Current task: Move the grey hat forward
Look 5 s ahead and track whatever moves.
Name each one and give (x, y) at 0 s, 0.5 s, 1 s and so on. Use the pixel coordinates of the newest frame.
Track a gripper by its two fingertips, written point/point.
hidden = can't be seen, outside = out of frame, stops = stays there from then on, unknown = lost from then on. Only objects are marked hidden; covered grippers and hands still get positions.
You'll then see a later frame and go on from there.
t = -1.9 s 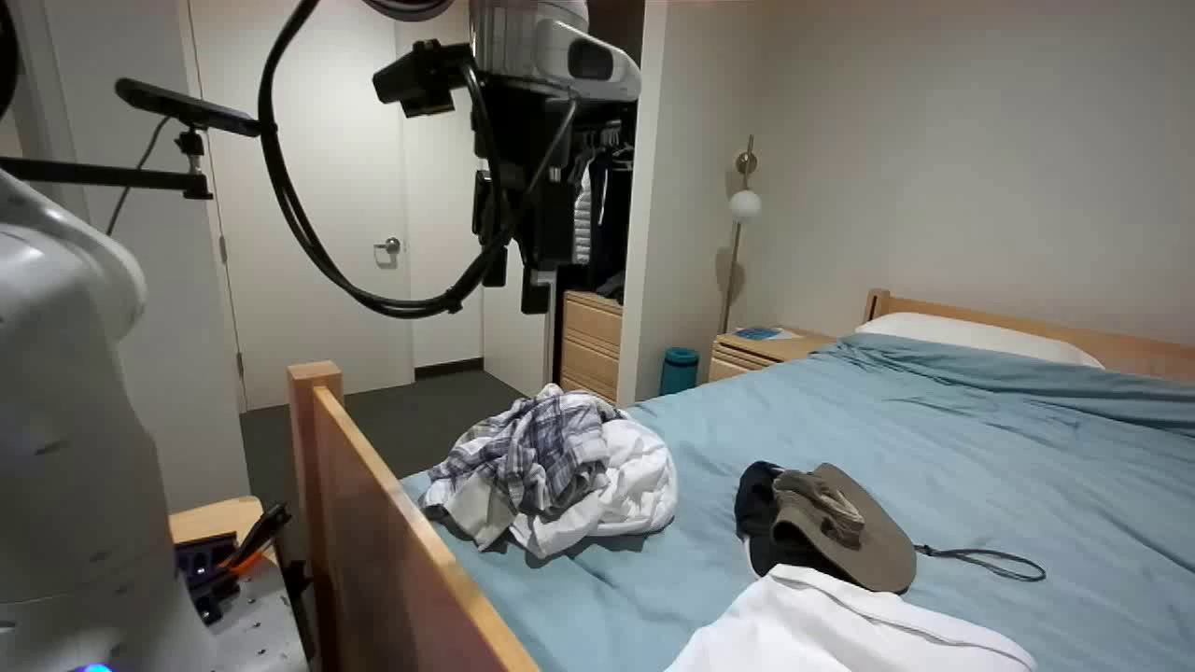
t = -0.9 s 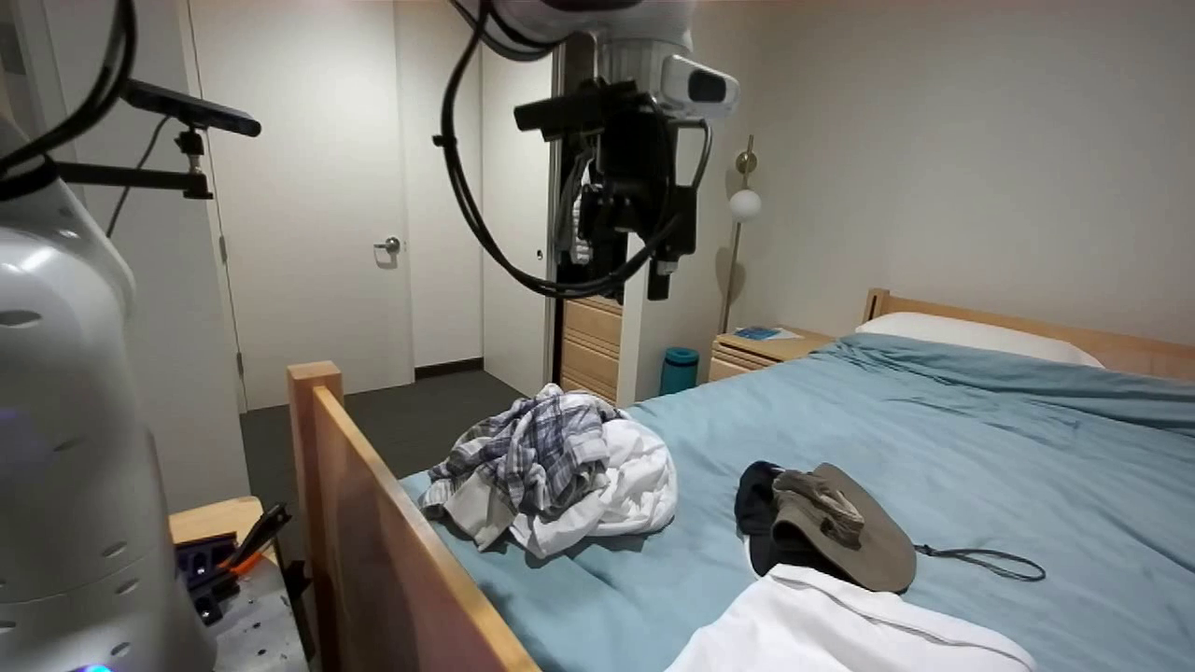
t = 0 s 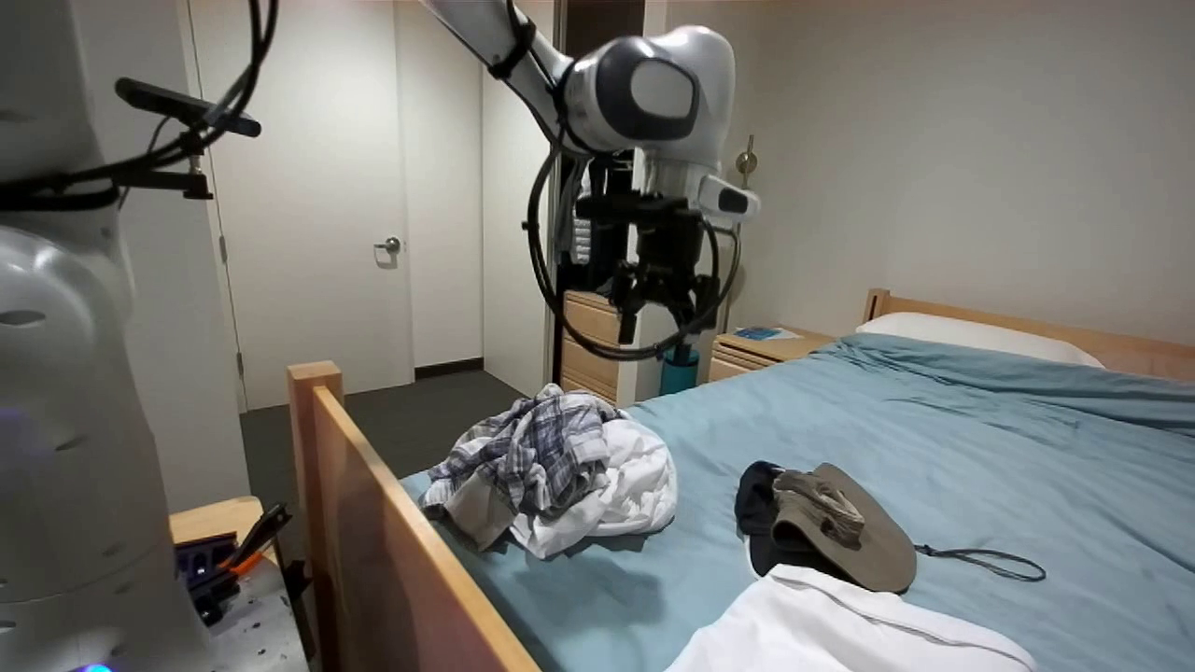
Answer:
gripper: (678, 363)/(628, 345) (696, 442)/(650, 416) (683, 455)/(639, 429) (706, 449)/(662, 423) (769, 454)/(717, 430) (785, 448)/(731, 426) (857, 427)/(794, 411) (851, 471)/(787, 449) (829, 503)/(773, 475) (819, 528)/(767, 498) (838, 539)/(791, 510)

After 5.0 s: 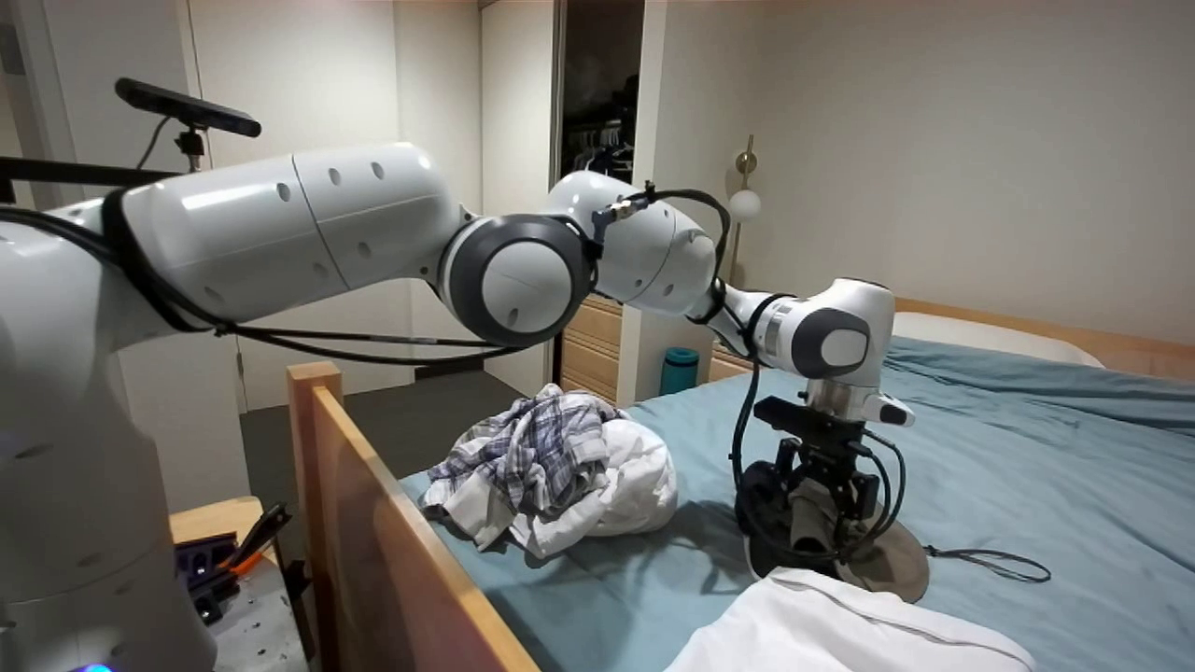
grey wide-brimmed hat: (855, 541) (855, 541) (850, 533) (829, 507) (814, 496) (811, 498) (812, 502) (812, 506) (784, 501) (770, 499) (758, 499)
black baseball cap: (788, 526) (788, 526) (788, 526) (786, 525) (785, 526) (784, 528) (783, 530) (782, 532) (774, 532) stops
gripper: (838, 539)/(791, 510) (830, 539)/(807, 524) (819, 526)/(812, 522) (793, 512)/(788, 507) (783, 506)/(779, 501) (774, 504)/(765, 492) (788, 532)/(770, 507) (781, 538)/(772, 526) (744, 531)/(742, 528) (737, 527)/(736, 524) (722, 525)/(721, 522)

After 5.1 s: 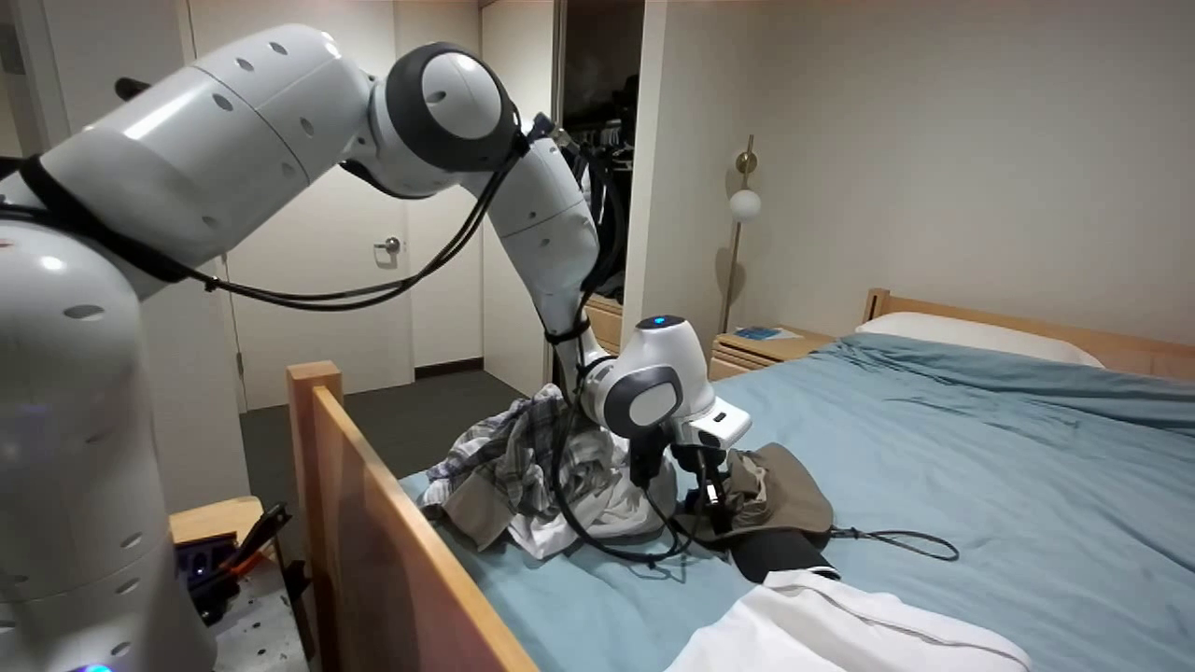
grey wide-brimmed hat: (754, 498) (714, 491) (628, 502) (593, 515) (584, 516) stops
black baseball cap: (764, 534) (744, 532) (728, 534) stops
pile of plaid and white clothes: (551, 472) (540, 471) (515, 461) (506, 459) stops
gripper: (722, 526)/(721, 523) (687, 510)/(686, 508) (591, 507)/(592, 505) (544, 517)/(546, 511) (539, 508)/(547, 483) (530, 445)/(545, 409) (545, 415)/(559, 379) (543, 427)/(559, 395) (481, 430)/(520, 423) (447, 402)/(495, 406) (441, 319)/(464, 340)

